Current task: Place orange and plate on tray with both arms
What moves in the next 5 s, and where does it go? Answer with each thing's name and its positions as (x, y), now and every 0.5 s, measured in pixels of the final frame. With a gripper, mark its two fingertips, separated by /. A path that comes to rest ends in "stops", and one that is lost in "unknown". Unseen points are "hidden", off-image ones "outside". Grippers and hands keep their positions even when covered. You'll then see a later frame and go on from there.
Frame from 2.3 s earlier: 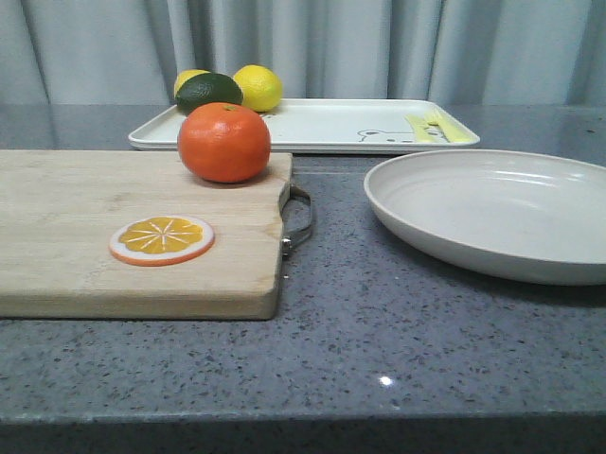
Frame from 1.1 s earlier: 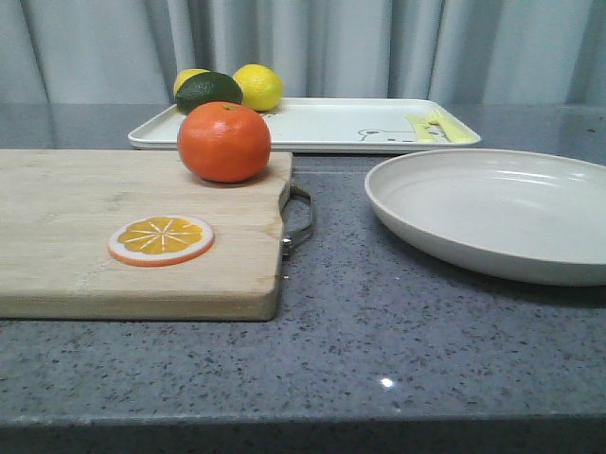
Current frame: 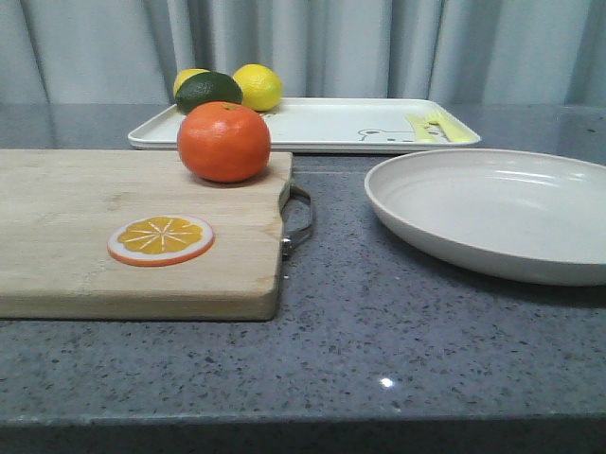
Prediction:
whole orange: (223, 143) (223, 143) (223, 143) (223, 143) (223, 143) (223, 143) (281, 112) (338, 82) (461, 141) (504, 178) (505, 183)
robot's left gripper: outside outside outside (64, 17)/(126, 4) (193, 72)/(252, 56) (205, 126)/(264, 114) (206, 132)/(259, 122) (254, 74)/(308, 55) (438, 131)/(509, 116) (467, 159)/(545, 147) (459, 124)/(555, 109)

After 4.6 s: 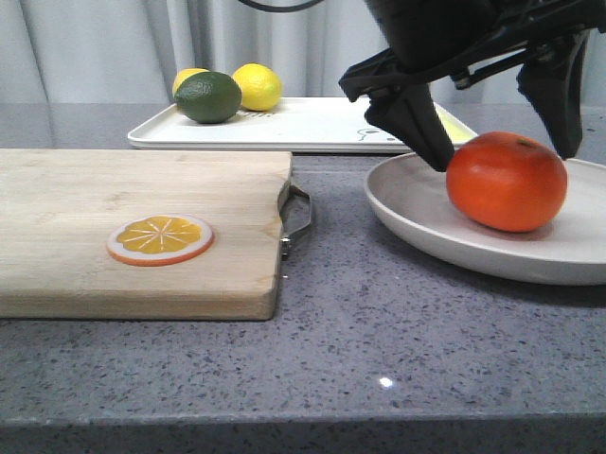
whole orange: (507, 182) (505, 184) (505, 184) (505, 184) (505, 184) (505, 184) (505, 184) (510, 187) (465, 156) (399, 77) (336, 60)
round white plate: (508, 215) (508, 215) (508, 215) (508, 215) (508, 215) (508, 215) (508, 215) (512, 220) (483, 183) (419, 101) (348, 78)
robot's left gripper: (464, 160)/(550, 146) (456, 112)/(548, 98) outside outside outside outside outside outside outside outside outside
robot's right gripper: outside outside outside outside outside outside outside outside outside (519, 80)/(523, 81) (418, 67)/(421, 68)

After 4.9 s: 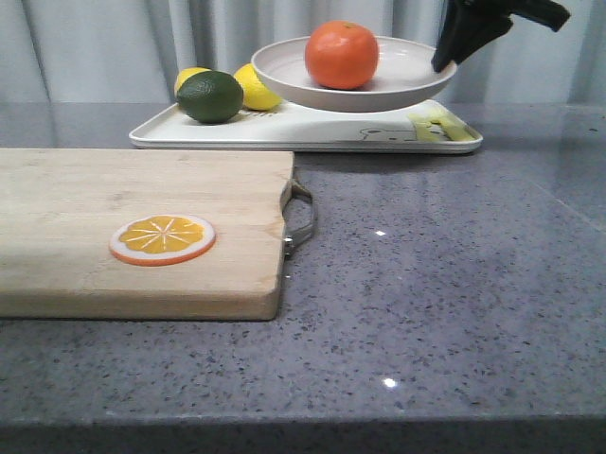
whole orange: (342, 56) (313, 78) (299, 94) (296, 104) stops
round white plate: (354, 74) (322, 93) (308, 108) (308, 117) stops
robot's right gripper: (437, 63)/(440, 64) (387, 91)/(390, 93) (384, 104)/(387, 106) (389, 91)/(397, 94) (431, 15)/(431, 15) outside outside outside outside outside outside

